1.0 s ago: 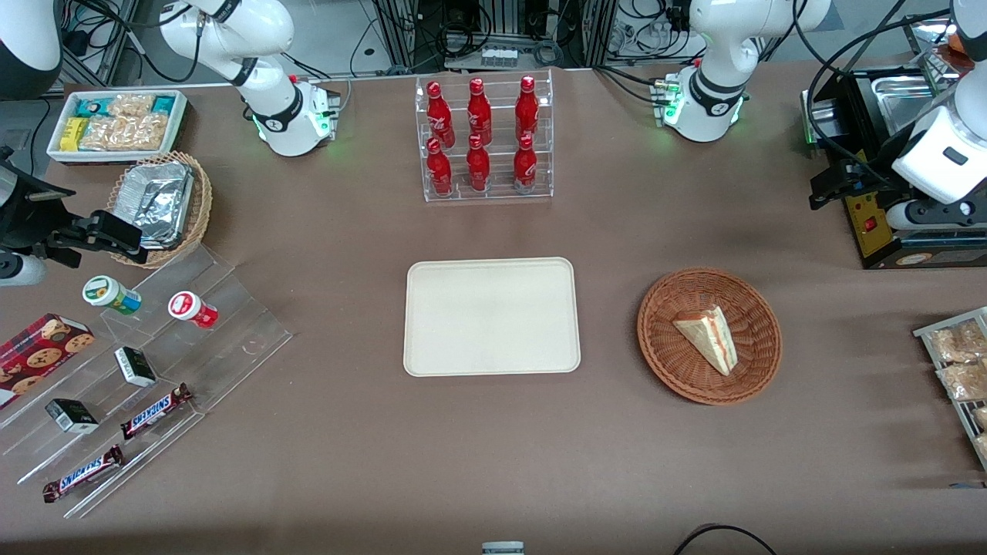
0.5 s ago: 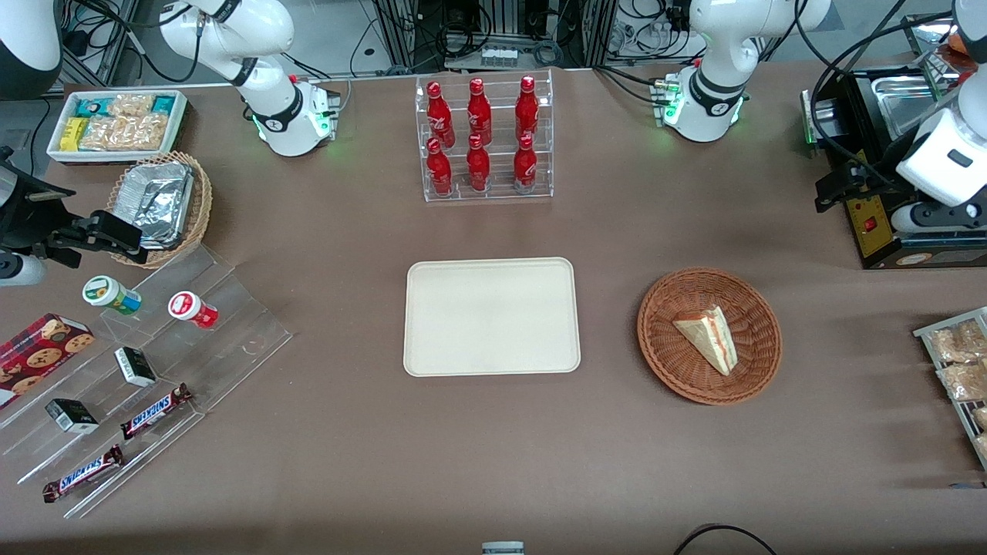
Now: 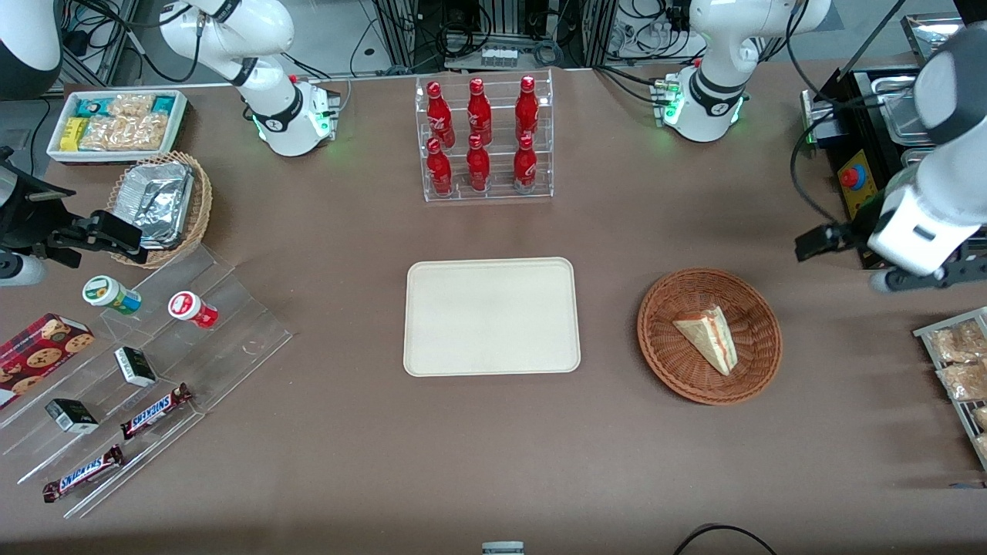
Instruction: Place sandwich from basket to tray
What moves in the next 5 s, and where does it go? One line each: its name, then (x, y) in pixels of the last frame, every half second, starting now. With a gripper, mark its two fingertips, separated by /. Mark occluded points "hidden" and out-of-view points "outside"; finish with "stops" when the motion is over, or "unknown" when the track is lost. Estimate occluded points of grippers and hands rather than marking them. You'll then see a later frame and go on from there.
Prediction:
triangular sandwich: (708, 338) (708, 338) (708, 338) (708, 338) (704, 330) (677, 324) (589, 324) (517, 325) (507, 323) (496, 322) (489, 321)
gripper: (801, 255)/(858, 247) (750, 309)/(794, 288) (703, 332)/(738, 309) (697, 331)/(722, 314) (709, 331)/(718, 324) (681, 304)/(688, 301) (577, 298)/(585, 297) (502, 303)/(509, 303) (488, 301)/(494, 301) (481, 307)/(507, 303) (613, 300)/(666, 281)

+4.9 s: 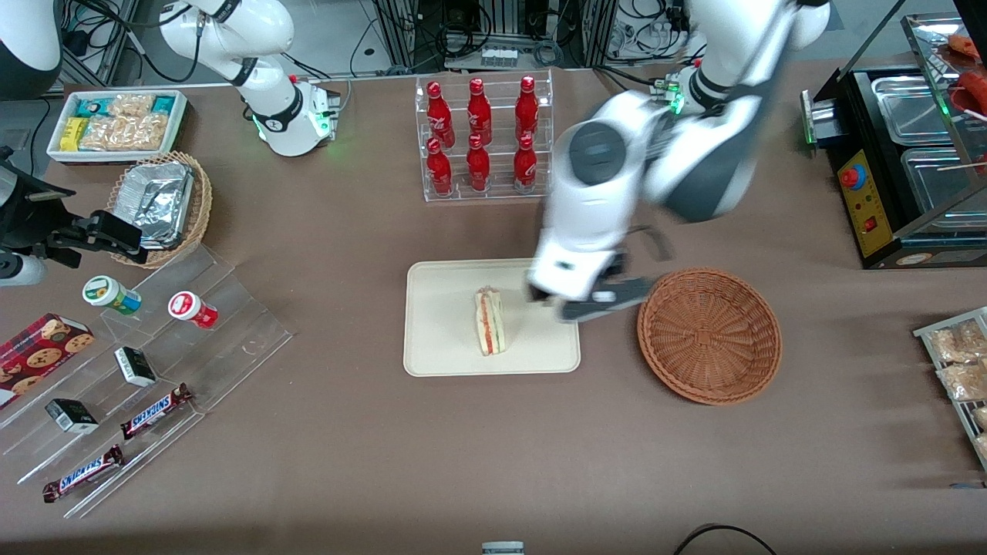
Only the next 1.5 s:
gripper: (550, 302)/(601, 286) (755, 294)/(813, 279) (835, 253)/(895, 249) (848, 227)/(910, 225)

